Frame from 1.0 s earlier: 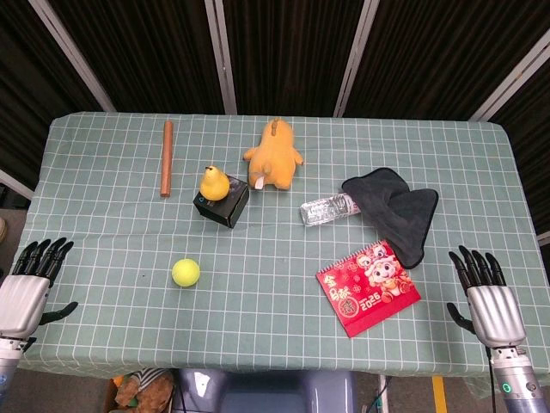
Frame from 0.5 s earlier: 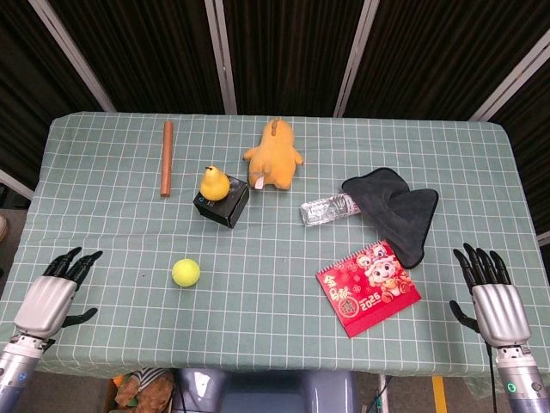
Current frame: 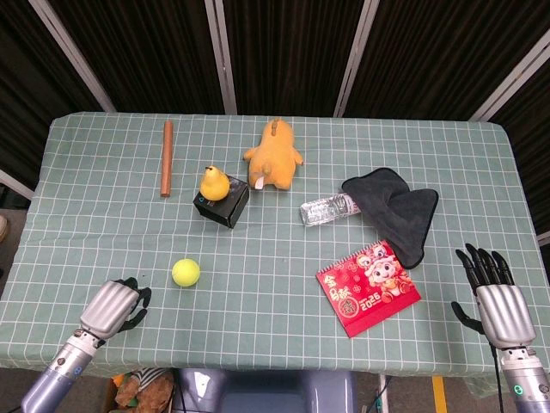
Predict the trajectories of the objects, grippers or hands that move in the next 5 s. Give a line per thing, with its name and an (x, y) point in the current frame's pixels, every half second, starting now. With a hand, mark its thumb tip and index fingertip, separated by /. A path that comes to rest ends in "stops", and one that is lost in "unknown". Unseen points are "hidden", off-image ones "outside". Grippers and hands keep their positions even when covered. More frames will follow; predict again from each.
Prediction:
yellow tennis ball: (186, 273) (186, 273) (188, 270) (192, 260) (195, 247) (201, 236) (206, 226) (210, 220) hidden hidden hidden
left robot hand: (145, 311)/(144, 306) (171, 311)/(171, 306) (181, 304)/(184, 295) (185, 293)/(190, 282) (190, 278)/(193, 267) (195, 269)/(199, 257) (200, 257)/(205, 245) (203, 249)/(210, 229) (203, 250)/(216, 217) (194, 262)/(212, 223) (159, 280)/(178, 233)
right robot hand: (453, 303)/(457, 250) (457, 300)/(463, 248) (462, 295)/(470, 243) (463, 295)/(471, 243) (463, 295)/(471, 243) (460, 295)/(467, 243) (460, 295)/(467, 243) (459, 295)/(466, 242) stops

